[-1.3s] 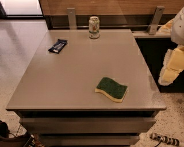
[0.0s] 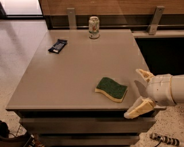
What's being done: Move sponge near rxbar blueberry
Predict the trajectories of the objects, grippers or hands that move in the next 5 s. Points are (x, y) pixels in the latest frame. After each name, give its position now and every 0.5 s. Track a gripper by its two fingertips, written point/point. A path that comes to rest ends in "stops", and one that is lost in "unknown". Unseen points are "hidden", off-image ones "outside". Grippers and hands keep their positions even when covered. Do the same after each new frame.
green and yellow sponge: (112, 90) (112, 90) (112, 90) (112, 90) (112, 90) (112, 90) (109, 86) (108, 86) (107, 84) (105, 72) (100, 49)
white gripper with yellow fingers: (125, 116)/(137, 70) (120, 110)/(135, 68) (114, 104)/(133, 66) (109, 101)/(130, 66) (107, 104)/(126, 68) (105, 105)/(124, 70) (103, 96)/(114, 76) (104, 93)/(112, 77) (103, 90)/(110, 76) (101, 78)/(108, 64) (98, 53)/(105, 42)

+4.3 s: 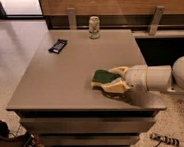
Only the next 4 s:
green and yellow sponge: (106, 80) (101, 56) (89, 45) (73, 39) (70, 40) (73, 42) (74, 43) stops
white gripper with yellow fingers: (102, 86)/(109, 71) (99, 61)/(106, 50) (87, 49)/(95, 39) (71, 42)/(79, 34) (68, 42)/(75, 35) (71, 45)/(78, 38) (73, 46)/(80, 39) (72, 47)/(80, 38) (71, 48)/(81, 38)

